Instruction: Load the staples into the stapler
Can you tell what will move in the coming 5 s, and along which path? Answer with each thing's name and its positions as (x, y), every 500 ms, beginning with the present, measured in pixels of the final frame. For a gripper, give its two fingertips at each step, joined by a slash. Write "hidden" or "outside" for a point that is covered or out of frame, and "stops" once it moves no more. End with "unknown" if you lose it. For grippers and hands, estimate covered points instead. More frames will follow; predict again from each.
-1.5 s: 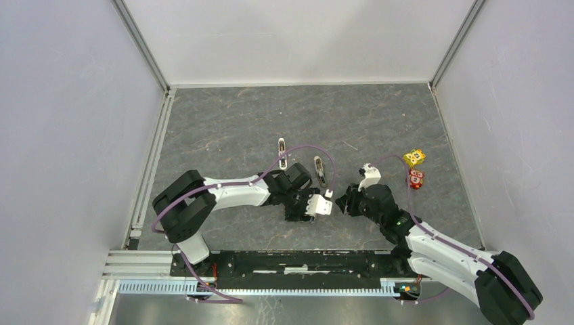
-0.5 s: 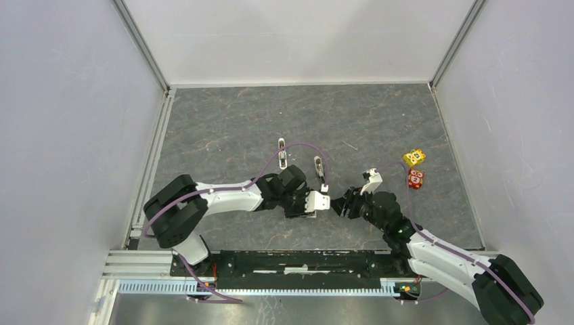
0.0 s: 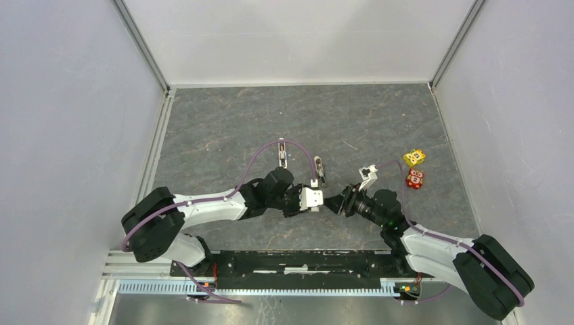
robot's left gripper: (308, 203)/(309, 211) (309, 199)/(310, 207) (309, 197)/(310, 205) (309, 198)/(310, 206) (310, 196)/(311, 205) (311, 197)/(311, 205) (311, 197)/(311, 206) (305, 199)/(306, 208) (302, 200)/(303, 213) (296, 199)/(298, 215) (297, 200)/(299, 215)
robot's right gripper: (321, 200)/(328, 199) (321, 199)/(327, 198) (321, 199)/(327, 197) (319, 200)/(325, 199) (319, 199)/(324, 198) (318, 200)/(322, 199) (317, 201)/(322, 200) (322, 204)/(328, 203) (322, 205)/(328, 204) (316, 205)/(321, 205) (313, 206)/(318, 205)

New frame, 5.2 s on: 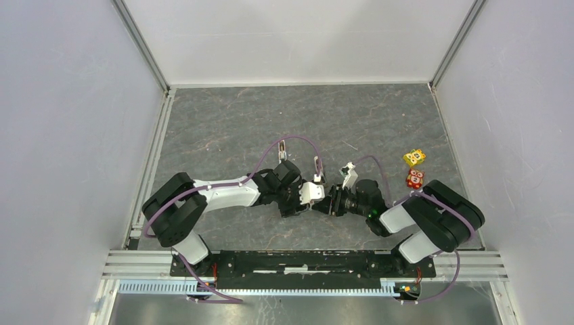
white staple box sleeve: (306, 206) (306, 206) (308, 206) (309, 205) (309, 204) (309, 204) (308, 205) (307, 206) (307, 206) (312, 204) (320, 202)
robot's right gripper: (312, 206)/(316, 206) (311, 206)/(314, 205) (312, 203)/(313, 203) (319, 202)/(319, 202) (323, 203)/(324, 203) (318, 202)/(319, 202) (315, 200)/(317, 201) (313, 203)/(314, 204) (313, 204)/(313, 204) (319, 203)/(319, 203) (329, 200)/(329, 200)

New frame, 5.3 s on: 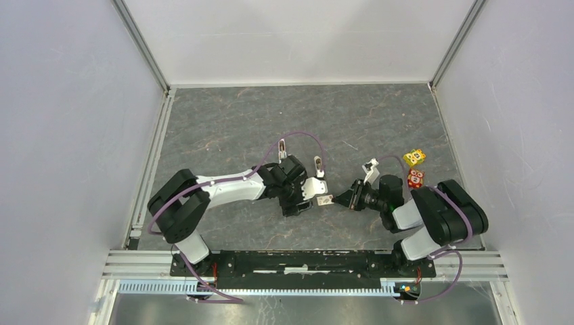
robot's left gripper: (296, 197)/(298, 214) (287, 168)/(298, 191) (238, 161)/(261, 174) (224, 162)/(249, 171) stops
robot's right gripper: (332, 199)/(334, 199) (338, 191)/(343, 191) (317, 187)/(324, 185) (299, 198)/(305, 195) (301, 202)/(306, 199) (302, 202)/(306, 200) (305, 200)/(308, 199) (301, 200)/(305, 197) (300, 202)/(307, 198) (299, 202)/(306, 199) (297, 204)/(303, 201)

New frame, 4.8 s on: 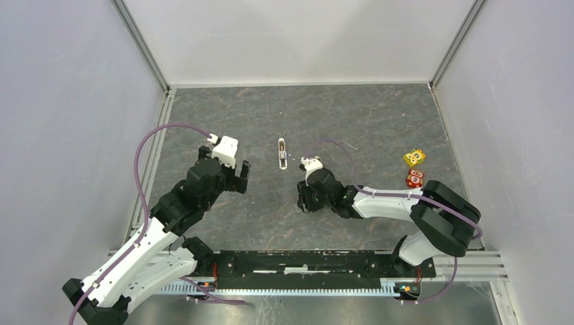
robot's left gripper: (220, 161)/(246, 170) (221, 162)/(247, 171) (234, 168)/(250, 172) (272, 205)/(272, 205) (283, 210)/(283, 210) (288, 215)/(288, 215) (295, 212)/(295, 212) (296, 211)/(296, 211) (296, 212)/(296, 212) (295, 211)/(295, 211) (287, 209)/(287, 209)

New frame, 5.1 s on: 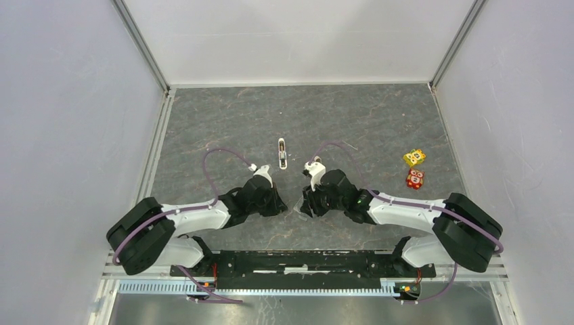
robot's left gripper: (286, 207)/(286, 207) (272, 189)/(276, 188) (265, 190)/(273, 189) stops
robot's right gripper: (301, 209)/(306, 205) (302, 217)/(306, 212) (300, 217)/(305, 213) (300, 223)/(305, 217) (301, 223)/(304, 219) (303, 221)/(305, 218) (302, 223)/(306, 219) (302, 222)/(304, 220) (301, 219)/(302, 217) (301, 219)/(303, 218) (304, 222)/(305, 221)

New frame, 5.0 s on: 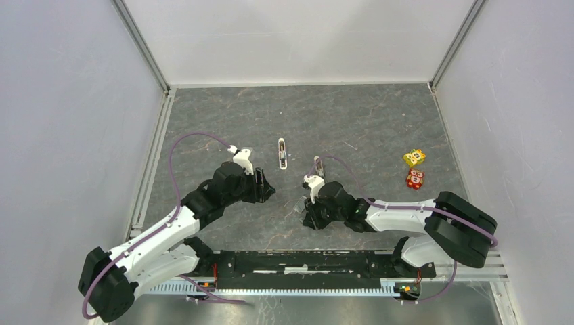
robot's left gripper: (263, 188)/(274, 189) (263, 188)/(274, 190) (263, 188)/(274, 190) (263, 189)/(275, 190) (263, 188)/(275, 190) (263, 188)/(275, 190) (263, 188)/(275, 190) (263, 188)/(275, 190) (267, 184)/(277, 190) (246, 168)/(261, 176) (232, 166)/(248, 175)
robot's right gripper: (304, 222)/(305, 221) (303, 222)/(305, 220) (304, 222)/(307, 220) (302, 224)/(306, 222) (302, 224)/(306, 222) (303, 224)/(306, 222) (303, 224)/(306, 222) (305, 224)/(306, 223) (302, 217)/(303, 217) (295, 211)/(299, 209) (300, 218)/(306, 209)

